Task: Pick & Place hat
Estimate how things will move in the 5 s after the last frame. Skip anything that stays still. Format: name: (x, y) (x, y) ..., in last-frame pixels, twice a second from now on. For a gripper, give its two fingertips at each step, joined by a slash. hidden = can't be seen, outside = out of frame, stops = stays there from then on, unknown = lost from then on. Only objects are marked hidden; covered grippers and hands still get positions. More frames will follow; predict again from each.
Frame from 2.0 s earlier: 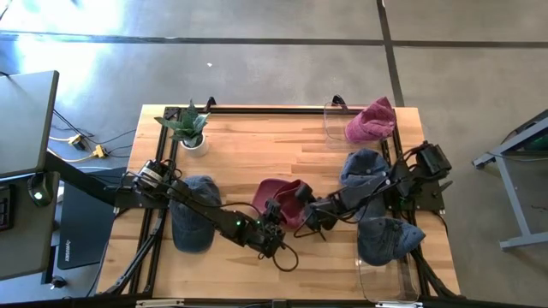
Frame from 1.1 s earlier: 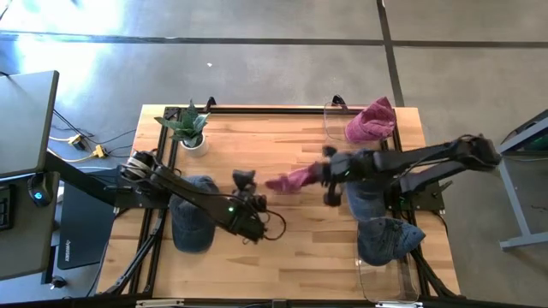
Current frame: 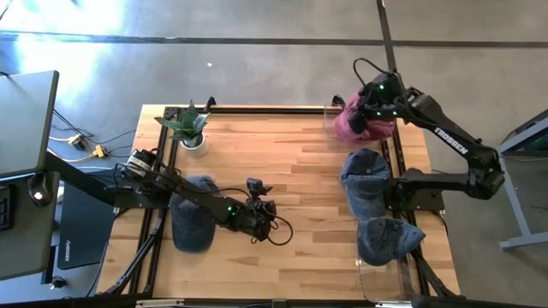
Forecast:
robot's left gripper: (273, 187)/(274, 200) (273, 189)/(275, 202) (273, 189)/(275, 202) (274, 189)/(275, 202) (274, 189)/(275, 202) (274, 189)/(275, 202) (274, 189)/(275, 202) (272, 186)/(274, 199) (272, 188)/(273, 202) (225, 197)/(225, 212) (198, 184)/(202, 199)
robot's right gripper: (352, 110)/(352, 110) (361, 113)/(362, 113) (369, 111)/(375, 106) (359, 126)/(363, 120) (368, 132)/(368, 131) (364, 131)/(364, 130) (359, 95)/(359, 95) (374, 101)/(374, 100) (352, 117)/(352, 117) (316, 179)/(316, 179) (317, 181)/(317, 181)

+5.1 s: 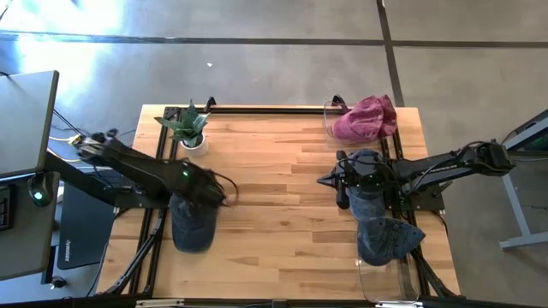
blue denim baseball cap: (194, 214) (198, 215) (208, 217) (237, 184) (279, 158) (295, 198) (292, 198) (290, 198) (288, 198) (287, 198) (295, 198)
robot's left gripper: (190, 180)/(195, 195) (191, 183)/(193, 197) (211, 188)/(212, 200) (240, 168)/(240, 169) (268, 182)/(268, 182) (290, 225)/(288, 230) (291, 201)/(289, 212) (272, 190)/(274, 200) (273, 193)/(275, 204) (250, 173)/(255, 182) (262, 173)/(266, 182)
robot's right gripper: (317, 181)/(317, 181) (317, 183)/(317, 183) (317, 183)/(317, 183) (317, 182)/(317, 182) (318, 184)/(318, 184) (318, 184)/(318, 183) (316, 208)/(315, 199) (320, 217)/(319, 209) (313, 213)/(311, 205) (298, 203)/(297, 194) (292, 204)/(290, 196)

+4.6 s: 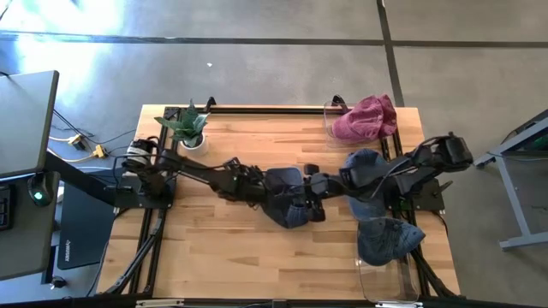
blue denim baseball cap: (287, 198) (297, 198) (295, 208) (295, 208) (299, 208) (298, 207) (290, 204) (289, 204) (288, 199) (290, 196) (293, 196)
robot's left gripper: (247, 172)/(252, 180) (265, 173)/(269, 182) (272, 173)/(276, 182) (279, 179)/(282, 189) (276, 177)/(279, 187) (289, 203)/(289, 215) (271, 180)/(274, 190) (254, 169)/(260, 179) (259, 171)/(263, 180) (277, 182)/(279, 192) (269, 171)/(273, 180)
robot's right gripper: (295, 201)/(295, 192) (291, 204)/(289, 197) (290, 216)/(289, 216) (284, 201)/(284, 201) (290, 201)/(288, 194) (317, 208)/(315, 199) (323, 226)/(320, 219) (323, 232)/(318, 225) (307, 227)/(305, 223) (305, 210)/(304, 207) (320, 207)/(320, 205)

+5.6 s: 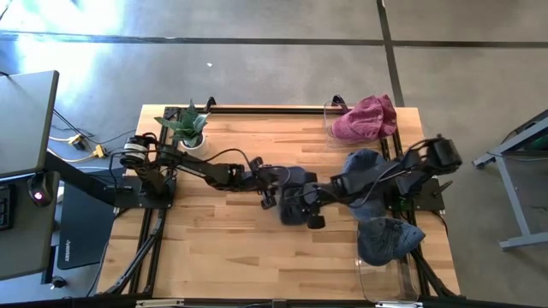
blue denim baseball cap: (296, 196) (300, 197) (300, 198) (298, 202) (299, 206) (300, 204) (301, 205) (303, 213) (305, 220) (303, 216) (300, 207)
robot's left gripper: (277, 178)/(280, 188) (280, 183)/(282, 193) (280, 183)/(282, 193) (283, 189)/(284, 199) (284, 197)/(283, 207) (283, 197)/(282, 207) (272, 186)/(274, 196) (277, 179)/(278, 189) (281, 184)/(282, 194) (281, 185)/(282, 195) (283, 187)/(283, 198)
robot's right gripper: (297, 207)/(296, 201) (289, 205)/(286, 196) (288, 198)/(287, 196) (283, 197)/(283, 197) (286, 203)/(285, 197) (298, 205)/(296, 193) (304, 209)/(303, 201) (295, 204)/(294, 200) (297, 214)/(293, 206) (299, 218)/(294, 210) (293, 201)/(293, 200)

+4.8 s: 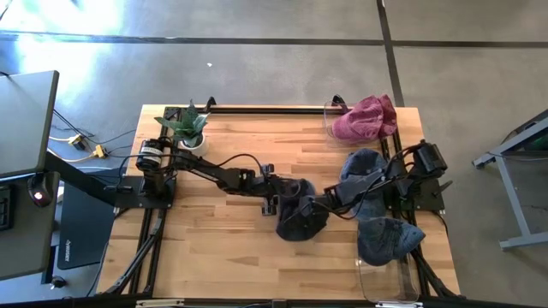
blue denim baseball cap: (301, 210) (299, 205) (300, 209) (300, 209) (298, 208) (296, 208) (295, 207) (293, 196) (295, 195) stops
robot's left gripper: (282, 187)/(283, 197) (283, 189)/(283, 199) (285, 192)/(285, 202) (284, 192)/(284, 202) (279, 187)/(279, 197) (276, 185)/(277, 196) (297, 210)/(295, 220) (277, 189)/(277, 199) (296, 209)/(293, 220) (291, 202)/(290, 212) (294, 205)/(292, 216)
robot's right gripper: (294, 208)/(293, 206) (292, 200)/(292, 199) (291, 203)/(291, 202) (301, 211)/(298, 203) (302, 218)/(300, 213) (322, 223)/(316, 215) (327, 217)/(320, 213) (322, 212)/(321, 212) (313, 218)/(313, 218) (318, 226)/(318, 226) (319, 224)/(318, 224)

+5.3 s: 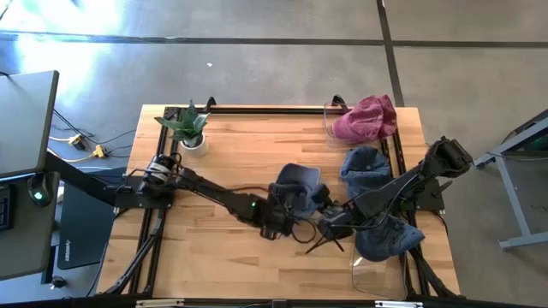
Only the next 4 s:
blue denim baseball cap: (297, 191) (301, 190) (305, 188) (305, 189) (303, 195) (303, 197) (304, 197) (311, 191) (316, 186)
robot's left gripper: (284, 202)/(282, 213) (285, 203)/(284, 214) (293, 206)/(291, 216) (288, 195)/(287, 200) (286, 208)/(286, 208) (288, 206)/(288, 206) (290, 208)/(290, 208) (275, 194)/(273, 201) (263, 190)/(264, 197)
robot's right gripper: (317, 208)/(317, 208) (321, 212)/(318, 202) (314, 217)/(310, 207) (316, 211)/(315, 210) (322, 226)/(322, 224) (318, 222)/(315, 211) (312, 222)/(311, 214) (310, 214)/(310, 212) (323, 189)/(323, 188)

